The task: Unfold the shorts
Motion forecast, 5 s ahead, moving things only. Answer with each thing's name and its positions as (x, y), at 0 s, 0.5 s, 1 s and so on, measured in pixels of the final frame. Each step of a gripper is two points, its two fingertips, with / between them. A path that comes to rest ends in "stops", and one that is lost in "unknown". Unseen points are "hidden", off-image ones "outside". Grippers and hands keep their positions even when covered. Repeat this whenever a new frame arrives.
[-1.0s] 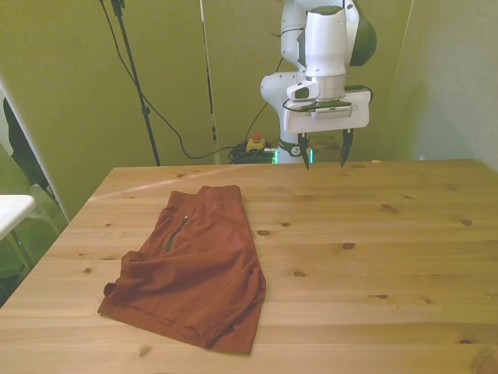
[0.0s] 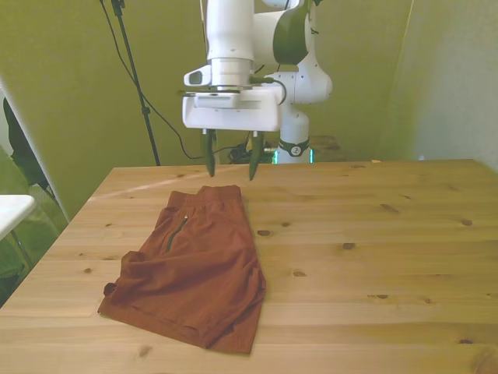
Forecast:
rust-red shorts: (196, 275) (196, 275) (196, 275) (196, 275) (196, 275) (196, 275) (196, 275) (196, 275) (206, 275) (230, 278) (244, 283)
gripper: (219, 173)/(254, 176) (160, 179)/(190, 186) (107, 223)/(123, 235) (121, 264)/(138, 278) (128, 269)/(144, 280) (133, 275)/(142, 281) (139, 279)/(140, 280) (195, 257)/(195, 257) (256, 236)/(256, 236) (363, 275)/(363, 275) (372, 282)/(374, 282)

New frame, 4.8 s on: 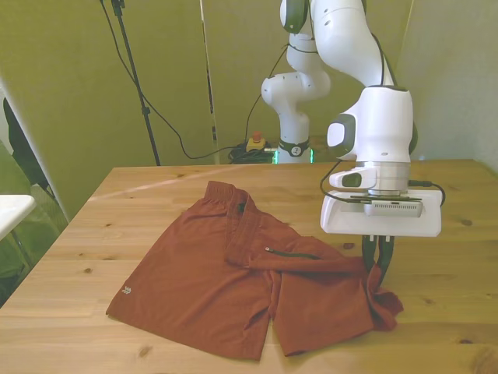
rust-red shorts: (244, 283) (244, 283) (245, 284) (245, 284) (245, 284) (245, 284) (246, 284) (247, 284) (249, 283) (258, 277) (279, 266)
gripper: (375, 283)/(375, 283) (370, 272)/(385, 273) (289, 218)/(315, 222) (212, 219)/(245, 221) (209, 250)/(248, 244) (224, 262)/(261, 253) (228, 263)/(258, 256) (239, 261)/(251, 258) (257, 253)/(257, 253) (319, 215)/(319, 215) (335, 198)/(335, 198)

